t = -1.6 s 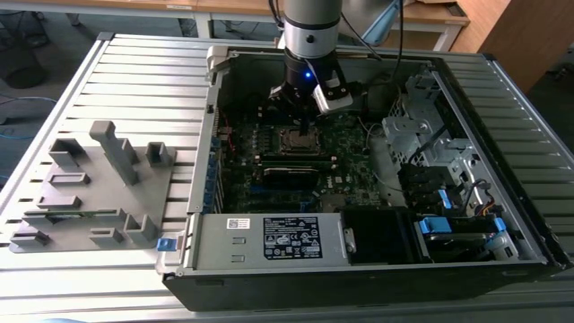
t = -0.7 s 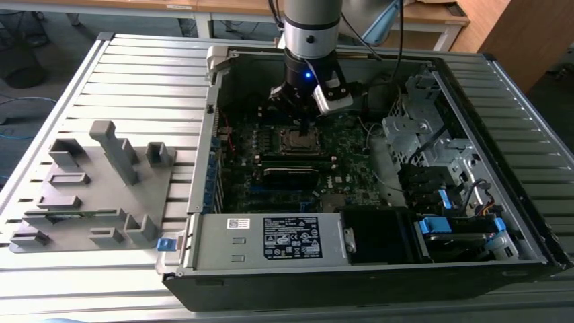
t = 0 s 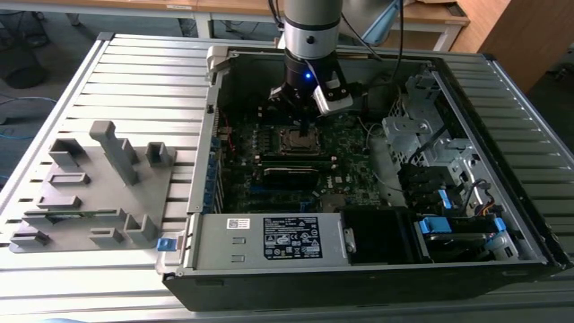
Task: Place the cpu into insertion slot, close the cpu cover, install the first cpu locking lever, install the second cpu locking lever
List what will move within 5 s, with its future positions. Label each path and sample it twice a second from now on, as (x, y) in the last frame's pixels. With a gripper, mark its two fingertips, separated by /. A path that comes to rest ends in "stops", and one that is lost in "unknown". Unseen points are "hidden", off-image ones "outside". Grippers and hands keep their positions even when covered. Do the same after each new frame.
gripper: (308, 134)/(308, 134) (308, 134)/(308, 134) (308, 135)/(308, 135) (308, 135)/(308, 135) (309, 137)/(308, 137) (309, 139)/(309, 139) (309, 141)/(309, 141) (307, 141)/(307, 141) (307, 142)/(306, 142) (304, 143)/(303, 143) (300, 144)/(300, 144)

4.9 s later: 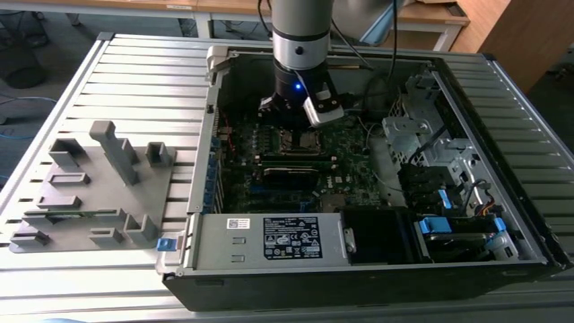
gripper: (301, 144)/(300, 144) (297, 145)/(297, 145) (295, 147)/(294, 147) (295, 147)/(294, 147) (295, 148)/(294, 148) (295, 148)/(294, 148) (294, 150)/(294, 150) (293, 151)/(293, 151) (292, 152)/(291, 152) stops

